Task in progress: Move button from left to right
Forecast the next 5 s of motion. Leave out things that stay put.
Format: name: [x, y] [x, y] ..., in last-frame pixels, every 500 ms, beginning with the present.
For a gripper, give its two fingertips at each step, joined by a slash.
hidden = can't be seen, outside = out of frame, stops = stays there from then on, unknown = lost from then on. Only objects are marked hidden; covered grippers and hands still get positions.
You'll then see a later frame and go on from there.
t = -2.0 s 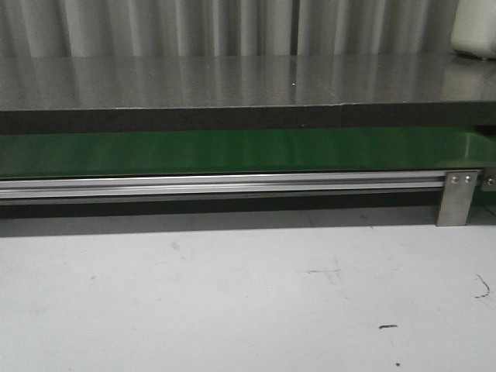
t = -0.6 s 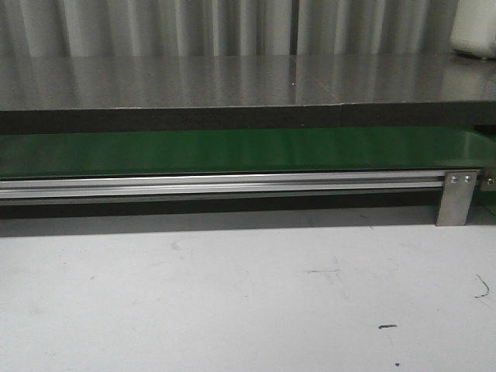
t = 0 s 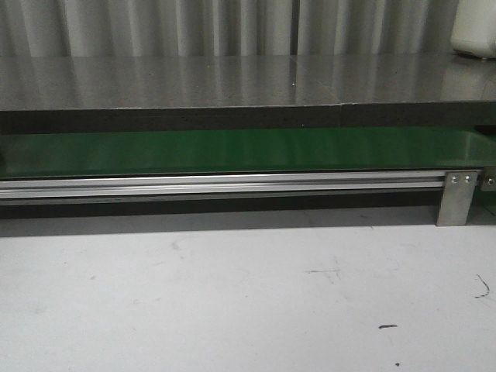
black push button with orange cap: hidden [8, 143] [40, 144] [73, 143] [107, 143] [142, 142] [177, 142] [212, 140] [245, 139] [280, 139] [316, 138]

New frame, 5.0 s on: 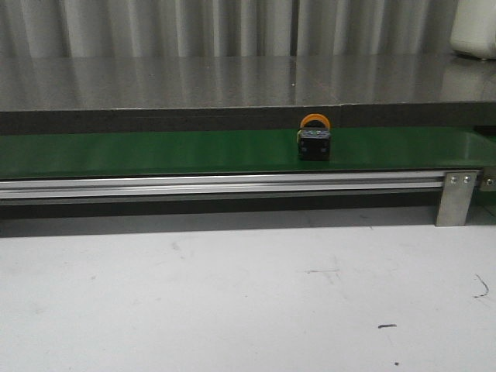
black push button with orange cap: [315, 138] [348, 137] [381, 135] [414, 131] [422, 133] hidden hidden hidden hidden hidden hidden
black robot gripper: outside outside [470, 79]/[488, 82] [398, 131]/[450, 134] [398, 143]/[433, 143] outside outside outside outside outside outside

